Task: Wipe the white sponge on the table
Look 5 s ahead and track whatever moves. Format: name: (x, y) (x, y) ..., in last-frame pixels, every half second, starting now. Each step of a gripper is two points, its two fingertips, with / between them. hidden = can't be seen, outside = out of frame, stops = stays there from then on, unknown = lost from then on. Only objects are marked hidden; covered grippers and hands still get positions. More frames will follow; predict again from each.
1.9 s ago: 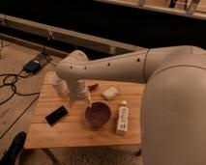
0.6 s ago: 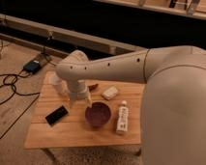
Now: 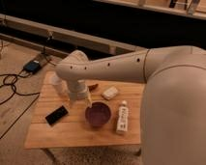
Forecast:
robot's right gripper: (72, 109)/(92, 107) (72, 109)/(92, 107) (72, 109)/(92, 107) (84, 101)/(103, 102) (94, 96)/(111, 100) (99, 96)/(115, 100) (100, 95)/(115, 98) (101, 93)/(116, 96) (101, 93)/(116, 95) (101, 93)/(116, 95) (102, 91)/(117, 93)

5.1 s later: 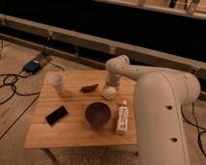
white sponge: (110, 93) (110, 93) (110, 93) (110, 92) (109, 92) (108, 92) (110, 91) (116, 90) (118, 89) (116, 91) (113, 94)
robot's right gripper: (103, 91)/(117, 92) (105, 93)/(120, 93) (107, 91)/(121, 91) (106, 91)/(119, 91) (111, 91)/(114, 91) (113, 91)/(114, 92) (117, 91)/(118, 91) (123, 91)/(124, 91) (127, 91)/(128, 92) (128, 92)/(129, 92) (121, 92)/(122, 93)

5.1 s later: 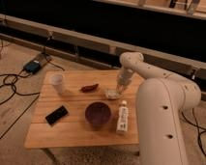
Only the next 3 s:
white sponge: (113, 94) (108, 96) (105, 93) (109, 88) (116, 84) (116, 83) (114, 83)
robot's right gripper: (119, 93)/(120, 93) (113, 95)/(114, 95) (110, 92)/(111, 92) (115, 89)/(116, 89) (123, 90)/(124, 90) (127, 91)/(128, 91) (123, 90)/(129, 92)

